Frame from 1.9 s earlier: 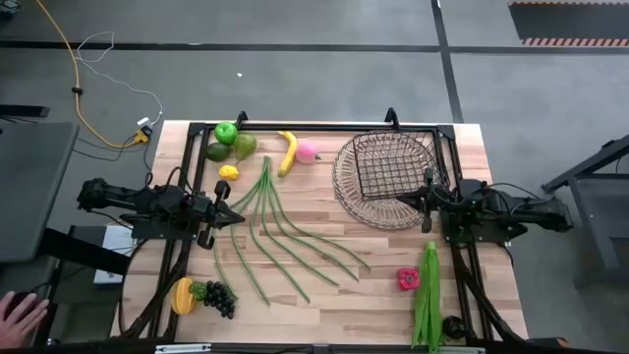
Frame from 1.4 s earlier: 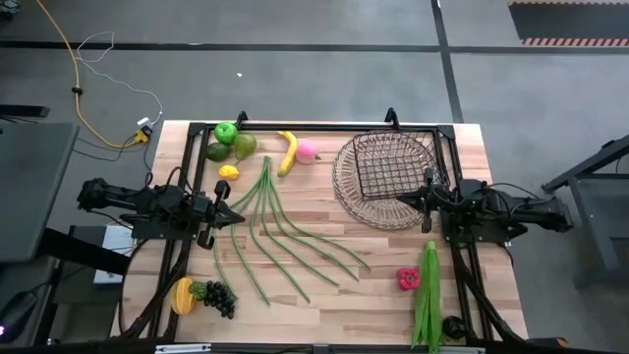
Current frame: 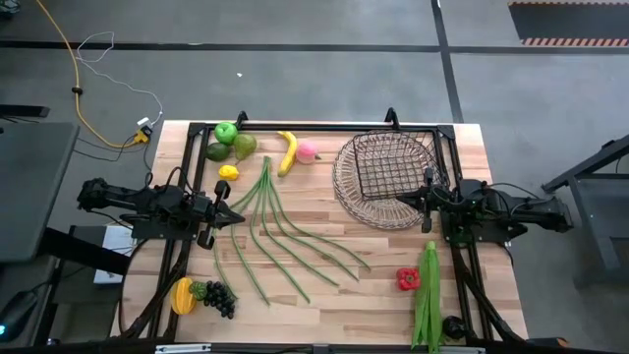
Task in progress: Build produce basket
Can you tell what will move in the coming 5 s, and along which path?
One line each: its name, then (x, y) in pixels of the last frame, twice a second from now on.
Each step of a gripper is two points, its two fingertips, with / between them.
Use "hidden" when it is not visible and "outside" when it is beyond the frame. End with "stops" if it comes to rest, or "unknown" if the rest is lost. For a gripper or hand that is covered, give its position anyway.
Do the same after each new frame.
robot's left gripper: (245, 222)/(245, 222) (245, 222)/(245, 222) (245, 222)/(245, 222) (238, 212)/(238, 212) (246, 181)/(247, 186) (243, 180)/(254, 197) (236, 163)/(236, 184) (230, 159)/(226, 179) (230, 164)/(226, 183) stops

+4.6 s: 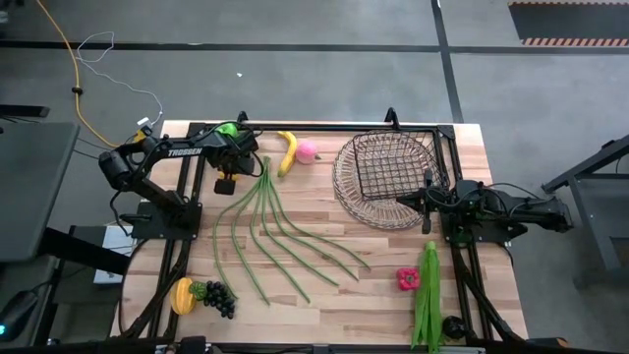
yellow lemon: (229, 172) hidden hidden (275, 136) (287, 156) (290, 172) (290, 171) (291, 171) (298, 174) (310, 180) (316, 182)
robot's left gripper: (231, 164)/(228, 182) (229, 164)/(227, 177) (245, 146)/(244, 154) (277, 124)/(279, 132) (290, 163)/(290, 172) (292, 167)/(292, 176) (292, 167)/(292, 177) (292, 167)/(292, 176) (299, 172)/(299, 181) (316, 178)/(316, 188) (318, 179)/(318, 190)
robot's right gripper: (396, 200)/(396, 200) (396, 200)/(396, 200) (396, 200)/(396, 200) (396, 200)/(396, 200) (396, 200)/(396, 200) (396, 198)/(396, 198) (407, 173)/(407, 173) (403, 163)/(403, 162) (357, 180)/(360, 165) (325, 192)/(326, 174) (321, 192)/(323, 174)

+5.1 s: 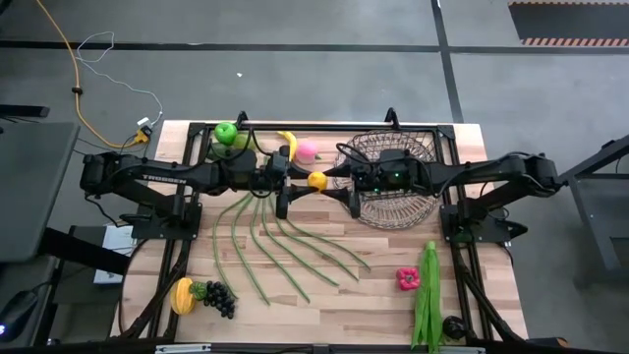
yellow lemon: (317, 182) (335, 176) (353, 169) (371, 161) (385, 147) hidden (413, 161) (413, 161) (412, 161) hidden hidden
robot's left gripper: (318, 179)/(318, 189) (318, 177)/(318, 191) (308, 166)/(308, 186) (274, 142)/(278, 160) (272, 147)/(276, 164) (272, 147)/(276, 164) (272, 147)/(276, 164) (272, 147)/(276, 164) (272, 147)/(276, 164) (272, 147)/(276, 164) (274, 154)/(275, 170)
robot's right gripper: (321, 191)/(322, 175) (321, 187)/(322, 177) (332, 184)/(333, 174) (378, 167)/(381, 157) (395, 156)/(403, 152) (408, 160)/(417, 157) (408, 162)/(417, 159) (407, 161)/(416, 158) (402, 163)/(418, 157) (383, 150)/(395, 144) (372, 180)/(372, 165)

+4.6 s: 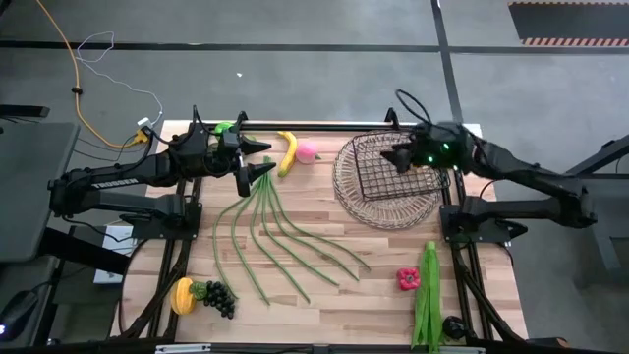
red bell pepper: (408, 278) (408, 278) (408, 278) (408, 278) (408, 278) (408, 278) hidden hidden hidden (385, 210) (382, 169)
robot's right gripper: (380, 154)/(390, 148) (371, 187)/(370, 170) (376, 206)/(374, 188) (405, 269)/(403, 250) (410, 281)/(407, 258) (411, 285)/(410, 257) (408, 295)/(405, 266) (409, 290)/(407, 264) (413, 284)/(411, 267) (393, 251)/(396, 234) (383, 169)/(395, 159)

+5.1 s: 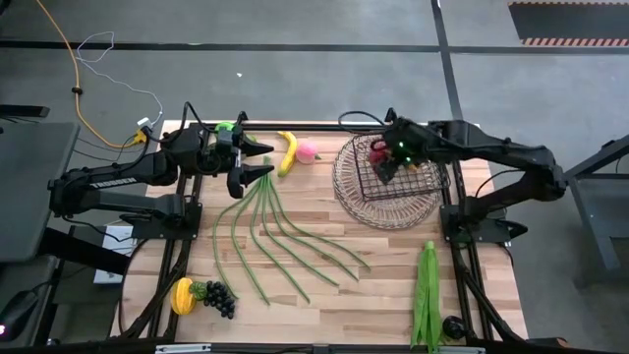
red bell pepper: (380, 153) (333, 155) (326, 161) (325, 162) (343, 143) (374, 134) (394, 154) stops
robot's right gripper: (376, 163)/(386, 152) (327, 162)/(330, 148) (326, 174)/(327, 158) (326, 173)/(327, 157) (327, 157)/(332, 143) (387, 146)/(401, 139) (393, 161)/(407, 159) (391, 164)/(404, 161) (393, 162)/(407, 162) (388, 161)/(404, 161) (385, 161)/(408, 158)

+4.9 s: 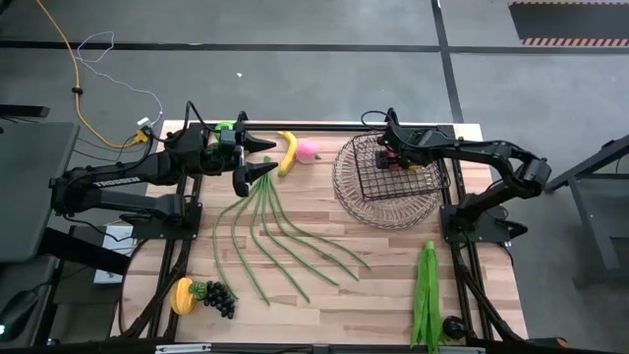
robot's left gripper: (276, 145)/(278, 164) (276, 146)/(278, 164) (276, 146)/(278, 163) (277, 149)/(277, 167) (277, 149)/(277, 167) (277, 151)/(277, 169) (259, 139)/(271, 150) (245, 143)/(262, 152) (234, 136)/(253, 142) (236, 139)/(255, 144) (239, 139)/(257, 145)
robot's right gripper: (385, 162)/(407, 160) (380, 161)/(399, 156) (362, 150)/(366, 138) (360, 164)/(363, 142) (360, 170)/(361, 145) (362, 177)/(360, 150) stops

